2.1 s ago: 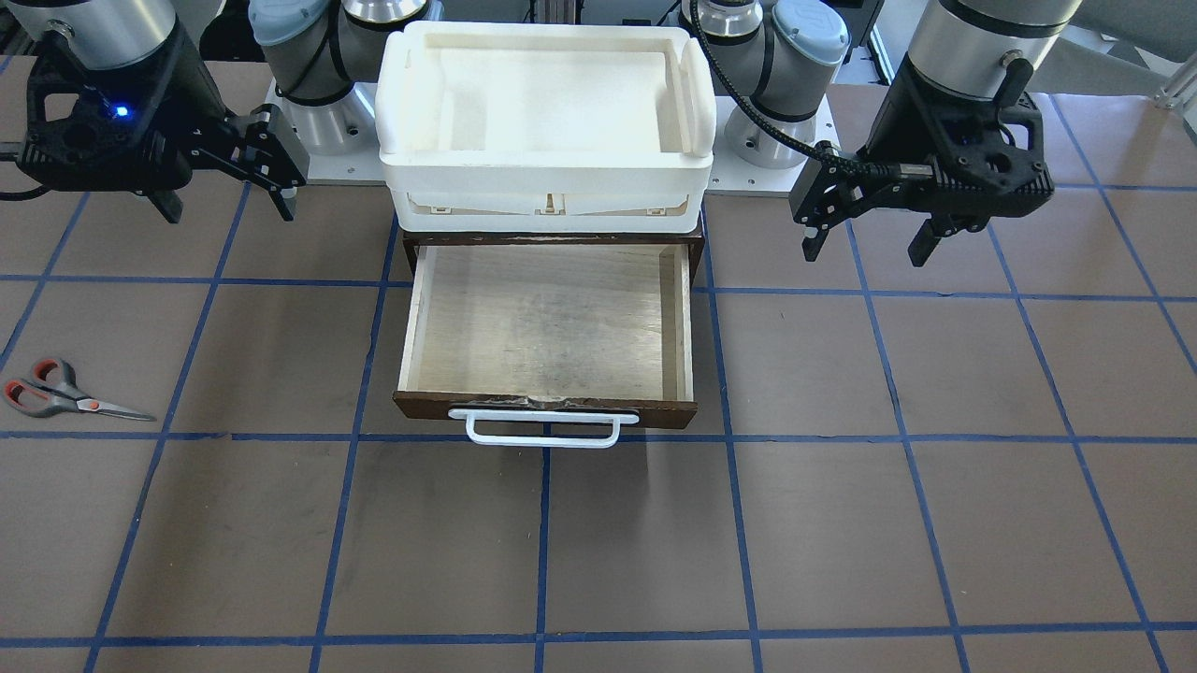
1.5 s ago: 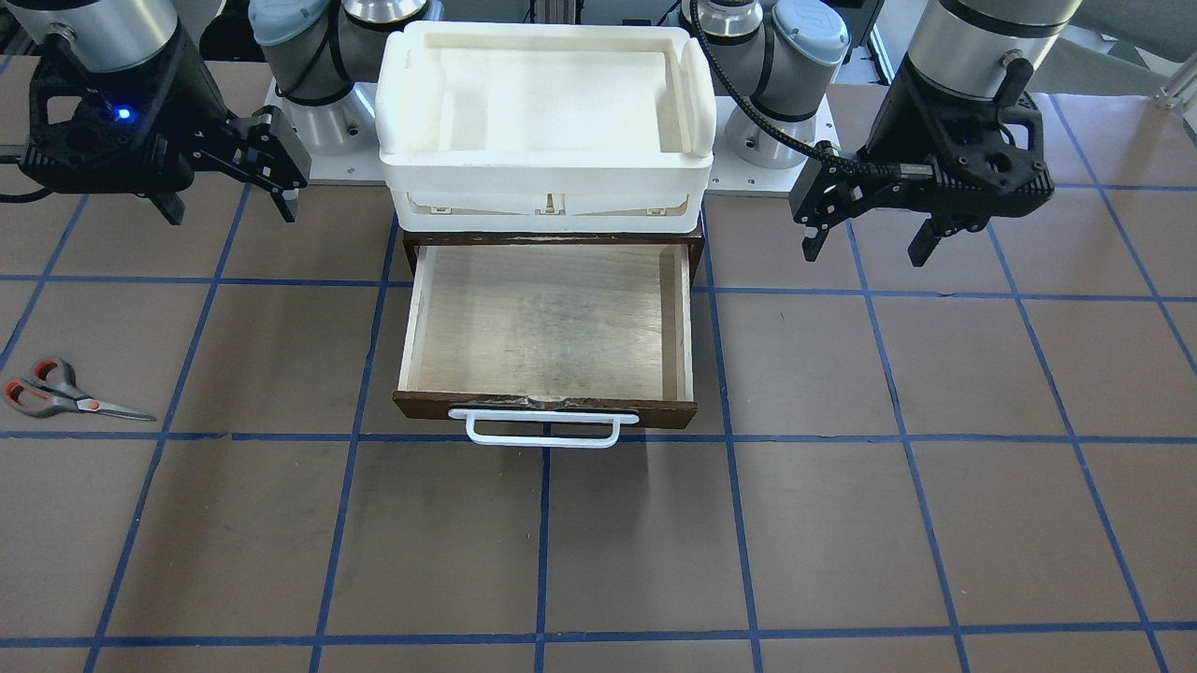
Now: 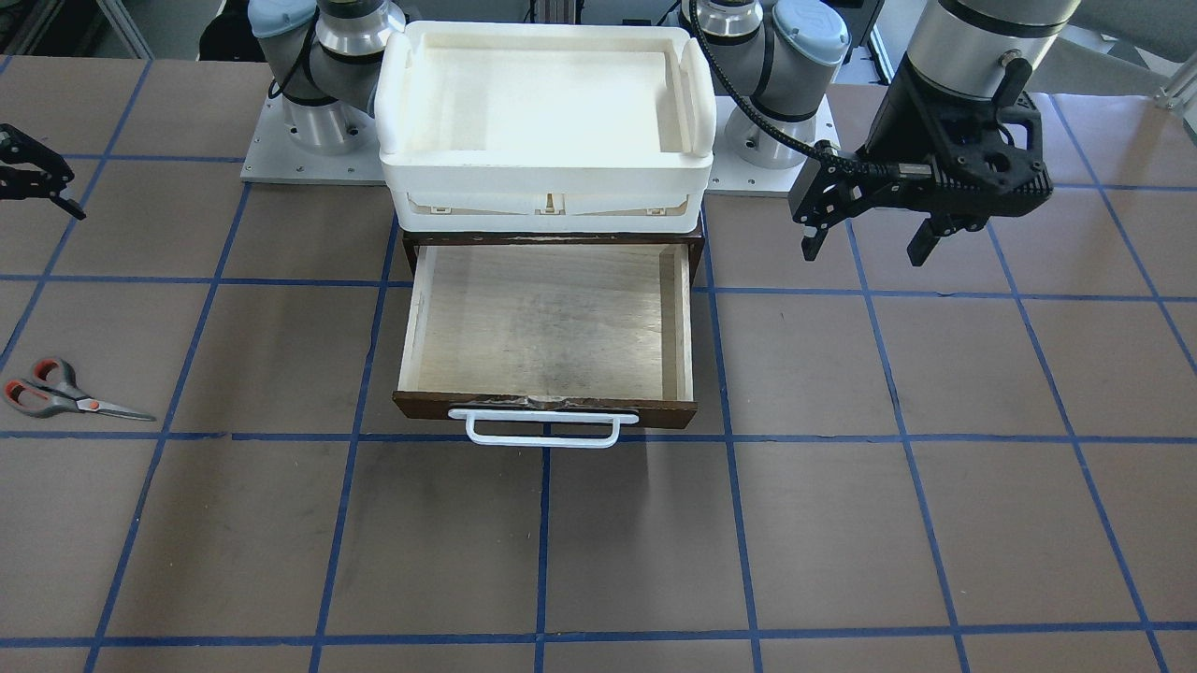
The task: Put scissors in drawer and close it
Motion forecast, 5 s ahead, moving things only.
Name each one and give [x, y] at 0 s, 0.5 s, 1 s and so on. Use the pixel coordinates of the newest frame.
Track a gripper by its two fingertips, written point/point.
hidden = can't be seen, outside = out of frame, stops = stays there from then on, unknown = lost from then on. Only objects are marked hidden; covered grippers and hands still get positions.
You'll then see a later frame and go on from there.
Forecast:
robot's right gripper: [108, 221]/[41, 273] [72, 253]/[24, 315] [79, 304]/[40, 364] [102, 331]/[66, 388] [131, 343]/[101, 401] [142, 349]/[114, 406] [138, 353]/[115, 401] [131, 367]/[121, 387] [136, 364]/[123, 394] [144, 360]/[126, 400] [133, 373]/[123, 394]

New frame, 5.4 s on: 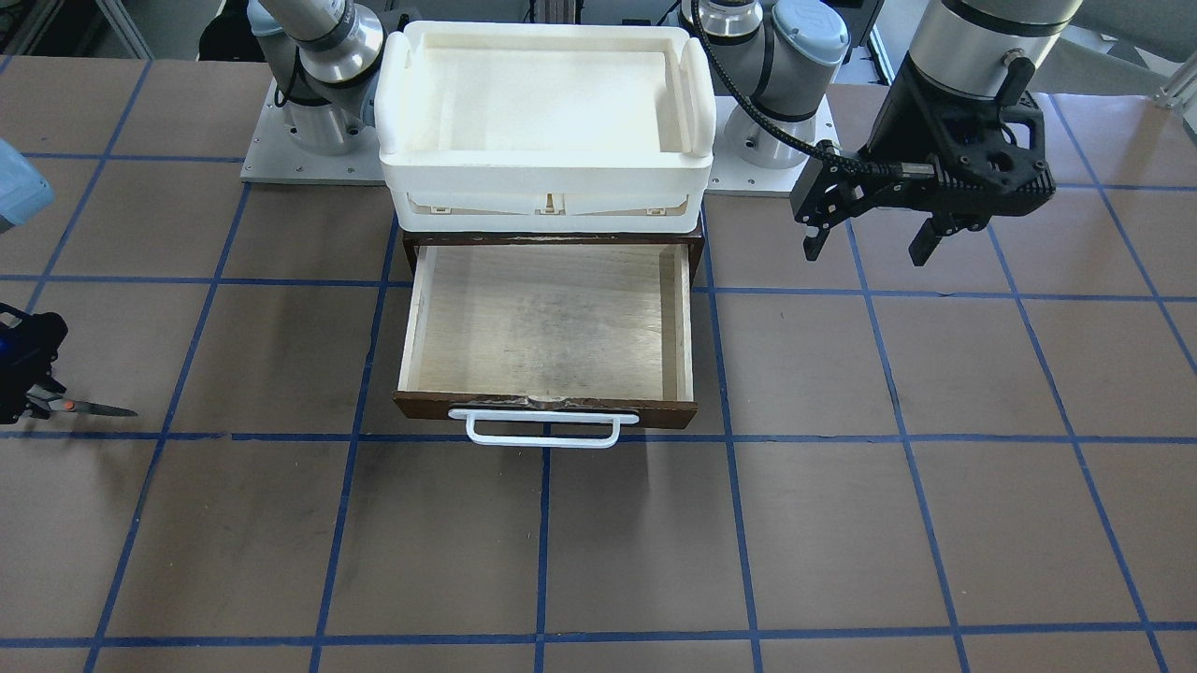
orange and grey scissors: [52, 396] [103, 370] [187, 354] [334, 355] [480, 357] [514, 343] [530, 326] stops
robot's left gripper: [918, 250]/[815, 250] [917, 250]/[815, 250] [917, 250]/[815, 250] [917, 249]/[815, 249] [918, 249]/[815, 249] [918, 249]/[815, 249] [918, 249]/[815, 249] [918, 249]/[815, 249] [916, 249]/[814, 249] [914, 256]/[813, 256] [870, 305]/[773, 313]
robot's right gripper: [114, 376]/[104, 396] [90, 360]/[74, 382] [228, 336]/[214, 360] [373, 338]/[362, 362] [497, 339]/[490, 364] [547, 304]/[545, 328] [556, 287]/[555, 311] [554, 286]/[554, 309] [556, 277]/[555, 306] [538, 253]/[534, 322] [425, 242]/[392, 319]

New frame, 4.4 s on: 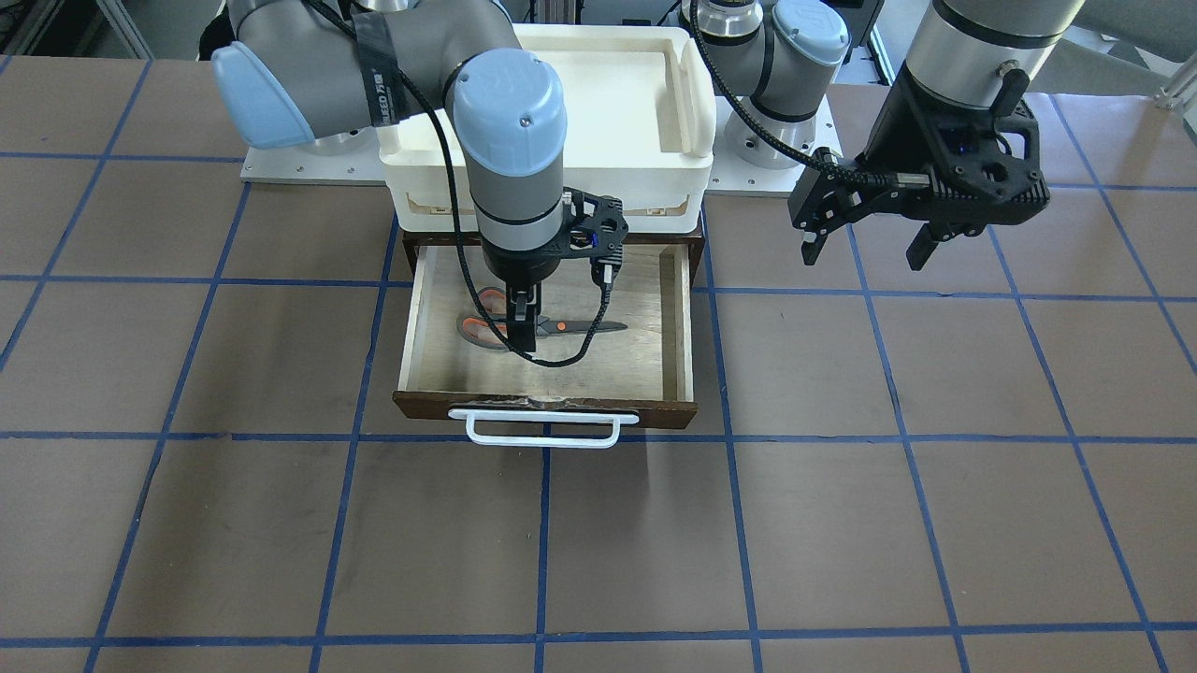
robot's left gripper: [915, 253]/[813, 253] [886, 292]/[788, 299] [767, 386]/[675, 396] [659, 454]/[573, 472] [617, 499]/[537, 515] [609, 497]/[536, 507] [607, 488]/[537, 493] [600, 467]/[532, 471] [600, 455]/[533, 459] [594, 444]/[528, 448] [594, 432]/[528, 436]
robot's right gripper: [545, 256]/[542, 320] [451, 249]/[426, 326] [324, 217]/[247, 279] [244, 234]/[142, 261] [237, 239]/[137, 241] [258, 225]/[162, 220] [267, 222]/[172, 217] [301, 210]/[212, 206] [305, 198]/[212, 194] stops

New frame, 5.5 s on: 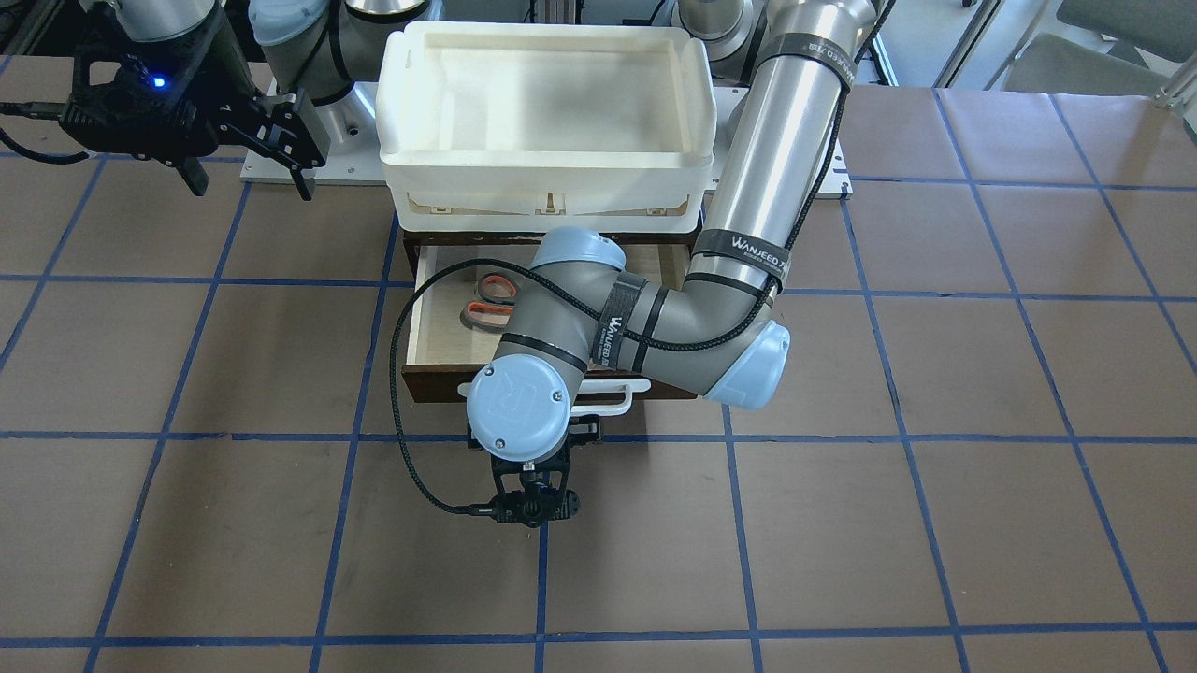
orange and grey scissors: [535, 307] [536, 286] [538, 266] hidden hidden hidden hidden hidden hidden hidden hidden
wooden drawer with white handle: [550, 316] [551, 296] [551, 277] [552, 259] [553, 243] [554, 228] stops
robot's left gripper: [594, 412]/[527, 417] [597, 386]/[529, 393] [596, 374]/[528, 380] [601, 336]/[534, 341] [598, 290]/[533, 295] [595, 279]/[530, 284] [590, 306]/[522, 309] [607, 321]/[525, 327] [638, 267]/[550, 276] [721, 212]/[626, 225] [797, 173]/[705, 187]
robot's right gripper: [312, 196]/[220, 196] [313, 196]/[220, 196] [313, 196]/[221, 196] [313, 196]/[221, 196] [313, 195]/[220, 196] [313, 195]/[220, 196] [313, 196]/[221, 197] [313, 197]/[220, 198] [308, 193]/[215, 194] [296, 141]/[198, 145] [291, 152]/[189, 157]

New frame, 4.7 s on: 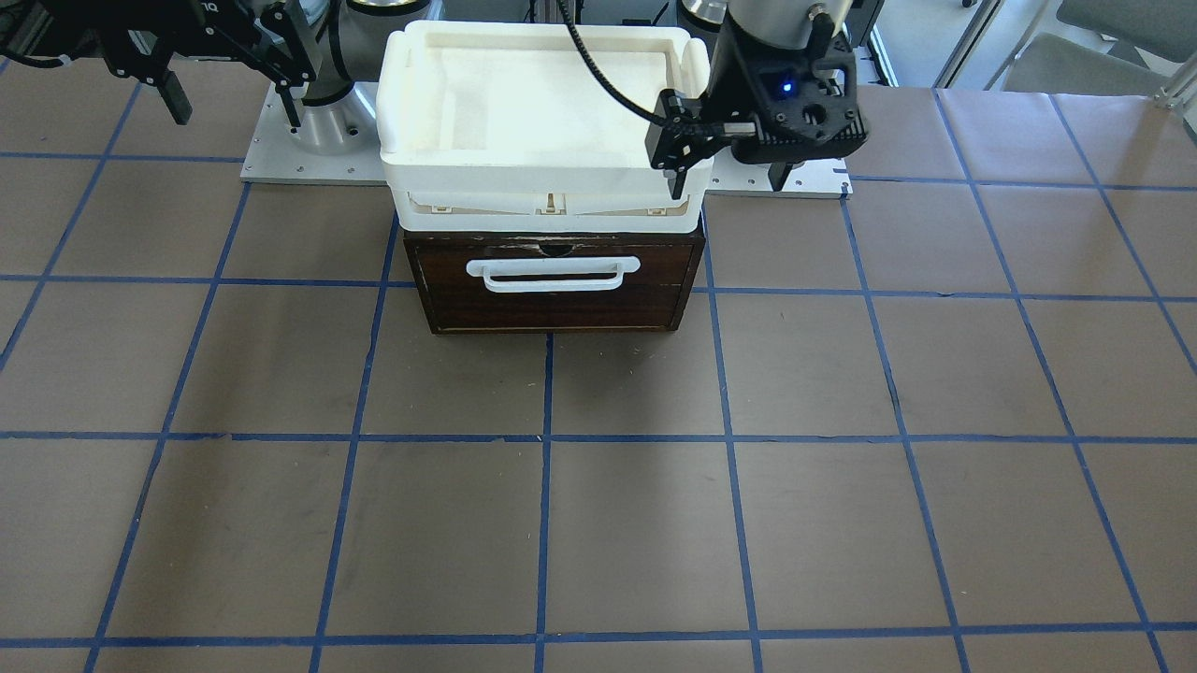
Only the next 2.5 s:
robot's left gripper: [767, 179]/[672, 193] [818, 203]/[726, 216] [841, 203]/[746, 211] [818, 202]/[720, 202] [847, 232]/[748, 228] [855, 242]/[756, 240]
robot's right gripper: [294, 129]/[195, 132] [285, 180]/[181, 187] [275, 224]/[169, 231] [281, 230]/[178, 236] [284, 222]/[184, 227] [284, 218]/[183, 223]

